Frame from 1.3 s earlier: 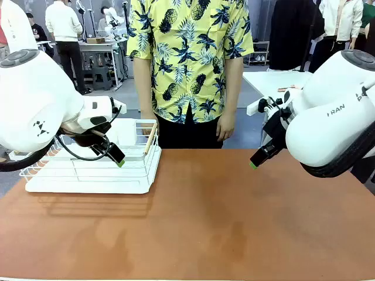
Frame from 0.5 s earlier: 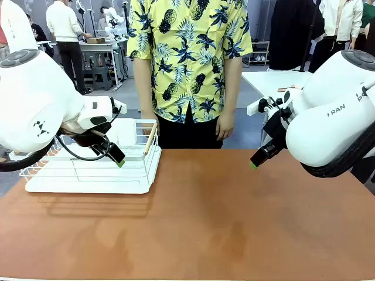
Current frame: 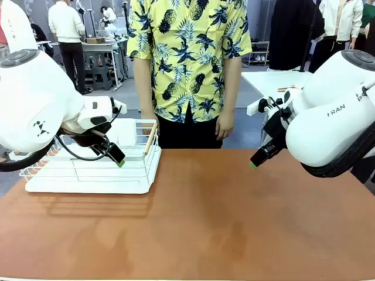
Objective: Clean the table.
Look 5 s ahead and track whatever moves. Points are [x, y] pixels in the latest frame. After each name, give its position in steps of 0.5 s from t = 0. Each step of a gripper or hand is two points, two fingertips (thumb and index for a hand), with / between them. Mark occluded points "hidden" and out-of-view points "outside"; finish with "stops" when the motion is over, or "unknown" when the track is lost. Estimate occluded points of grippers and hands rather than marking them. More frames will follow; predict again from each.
pink lint roller: [293, 89] [293, 89] [293, 89] [293, 89] [293, 89] [293, 89] [293, 89] [293, 89] [293, 89] [293, 89] [305, 81]
hand on the left: [158, 133]/[154, 139] [157, 133]/[153, 139] [157, 133]/[153, 139] [157, 133]/[153, 139] [158, 134]/[154, 139] [159, 134]/[155, 139] [164, 135]/[161, 140] [176, 140]/[173, 144] [197, 137]/[193, 141] [220, 131]/[215, 136] [237, 122]/[232, 127]
hand on the right: [216, 134]/[217, 140] [216, 134]/[217, 140] [216, 134]/[217, 140] [216, 134]/[217, 140] [216, 134]/[217, 140] [217, 134]/[219, 140] [222, 132]/[223, 138] [256, 111]/[261, 115] [271, 99]/[277, 102] [279, 92]/[286, 93] [296, 81]/[302, 80]
robot's left gripper: [121, 165]/[102, 153] [124, 152]/[103, 147] [85, 106]/[78, 121] [34, 105]/[37, 130] outside/[1, 133] outside stops
robot's right gripper: [273, 153]/[253, 165] [275, 146]/[253, 155] [288, 124]/[270, 114] [333, 127]/[324, 101] [371, 138]/[367, 108] outside stops

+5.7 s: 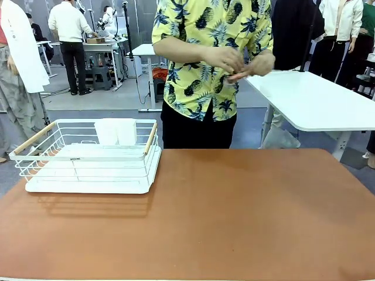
pink lint roller: [239, 75] [194, 75] [139, 86] [97, 99] [94, 105] [90, 106] [86, 107] stops
hand on the left: [238, 67]/[241, 71] [196, 74]/[193, 80] [139, 85]/[132, 93] [96, 95]/[86, 105] [93, 100]/[84, 111] [88, 101]/[80, 112] [84, 102]/[77, 114] stops
hand on the right: [246, 69]/[246, 74] [194, 59]/[195, 66] [198, 102]/[200, 107] [232, 139]/[234, 144] [240, 141]/[241, 148] [230, 142]/[231, 148] [220, 143]/[221, 148] [214, 143]/[216, 148] [218, 143]/[220, 148] stops
robot's left gripper: outside outside outside outside outside outside outside [21, 74]/[10, 112] [49, 78]/[34, 112] [64, 88]/[50, 118] [67, 85]/[53, 115]

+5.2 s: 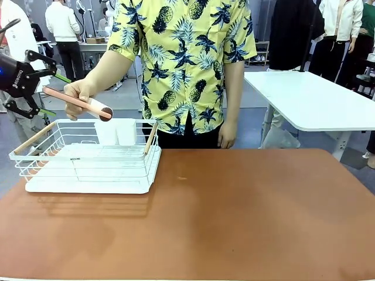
white wire dish rack: [89, 157] [89, 157] [89, 157] [89, 157] [89, 157] [89, 157] [89, 157] [89, 157] [92, 155] [126, 142] [188, 121]
hand on the left: [83, 101]/[75, 113] [82, 101]/[75, 113] [82, 101]/[74, 113] [81, 100]/[73, 111] [80, 93]/[71, 93] [138, 114]/[136, 120] [121, 128]/[114, 135] [88, 127]/[79, 136] [66, 131]/[57, 144] [97, 120]/[87, 135] [147, 103]/[136, 120]
hand on the right: [219, 144]/[222, 148] [220, 144]/[222, 148] [219, 144]/[221, 148] [219, 144]/[221, 148] [219, 144]/[221, 148] [221, 144]/[223, 148] [212, 140]/[213, 145] [179, 139]/[181, 152] [155, 145]/[161, 166] [184, 133]/[190, 153] [235, 111]/[243, 129]
robot's left gripper: [69, 83]/[55, 113] [71, 90]/[62, 107] [70, 98]/[69, 101] stops

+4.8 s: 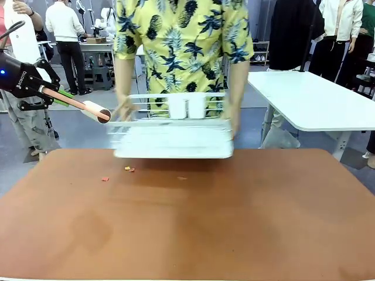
pink lint roller: [82, 106] [82, 106] [82, 106] [82, 106] [64, 113] [45, 119] [44, 122] [47, 125] [49, 128] [51, 131] [60, 146]
white wire dish rack: [172, 127] [212, 112] [229, 100] [200, 92] [180, 88] [184, 87] [188, 88] [188, 88] [187, 87] stops
hand on the left: [137, 108]/[123, 122] [164, 97]/[155, 117] [175, 85]/[170, 108] [159, 78]/[151, 98] [143, 76]/[137, 92] [148, 75]/[142, 91] [152, 75]/[145, 91] [153, 75]/[146, 92] [151, 76]/[145, 93] [147, 78]/[142, 95] [146, 78]/[141, 95]
hand on the right: [223, 117]/[231, 136] [253, 104]/[261, 118] [262, 94]/[271, 106] [238, 81]/[244, 96] [219, 76]/[225, 91] [222, 74]/[227, 89] [224, 75]/[228, 90] [223, 75]/[227, 90] stops
robot's left gripper: [71, 98]/[68, 104] [71, 98]/[68, 104] [71, 98]/[68, 104] [71, 98]/[68, 104] [55, 102]/[51, 107] [27, 106]/[19, 108] [40, 109]/[34, 110] [43, 113]/[37, 114] [44, 114]/[38, 114] [45, 115]/[39, 116] [58, 135]/[52, 135]

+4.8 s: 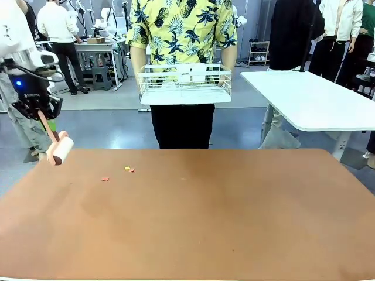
pink lint roller: [57, 142] [66, 151] [74, 155] [81, 160] [86, 164] [92, 164] [103, 164] [117, 164] [132, 164] [145, 164] [143, 160]
yellow paper scrap: [127, 168] [127, 168] [127, 168] [127, 168] [127, 168] [127, 168] [127, 168] hidden hidden [154, 159] [154, 157]
red paper scrap: [132, 170] [132, 170] [132, 170] [132, 170] [132, 170] [132, 170] [132, 170] [132, 170] [142, 165] [150, 160] [149, 156]
robot's left gripper: [53, 129]/[47, 129] [63, 139]/[57, 139] [72, 144]/[66, 144] [77, 148]/[71, 148] [82, 152]/[77, 153] [88, 152]/[83, 153] [97, 152]/[92, 154] [112, 153]/[107, 155] [126, 153]/[122, 155] [139, 153]/[135, 155] [139, 152]/[135, 154]

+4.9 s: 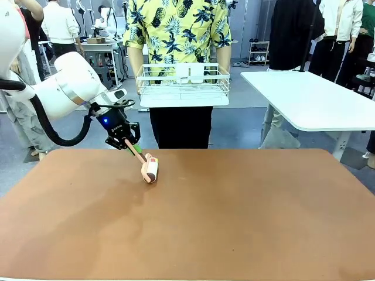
pink lint roller: [146, 164] [130, 145] [114, 127] [75, 125] [47, 129] stops
white wire dish rack: [183, 86] [184, 87] [185, 87] [185, 87] [186, 87] [187, 87] [185, 94] [184, 100] [183, 115] [185, 142] [185, 154]
yellow paper scrap: [156, 160] [143, 143] [129, 126] [90, 125] [63, 131] stops
red paper scrap: [152, 160] [138, 143] [124, 125] [84, 124] [57, 129] stops
hand on the left: [144, 78]/[139, 95] [145, 78]/[140, 95] [145, 78]/[141, 95] [146, 78]/[142, 95] [148, 78]/[144, 95] [149, 78]/[145, 95] [148, 82]/[143, 100] [148, 87]/[142, 104] [143, 99]/[135, 116] [130, 124]/[122, 140] [133, 132]/[126, 146]
hand on the right: [219, 76]/[223, 91] [220, 76]/[224, 91] [221, 76]/[224, 91] [222, 76]/[225, 91] [223, 76]/[226, 91] [223, 77]/[227, 92] [225, 83]/[229, 99] [226, 89]/[231, 106] [230, 101]/[236, 118] [238, 120]/[245, 136] [239, 128]/[245, 142]
robot's left gripper: [140, 153]/[135, 155] [133, 129]/[128, 130] [111, 113]/[105, 115] [59, 111]/[52, 112] [44, 115]/[37, 114] stops

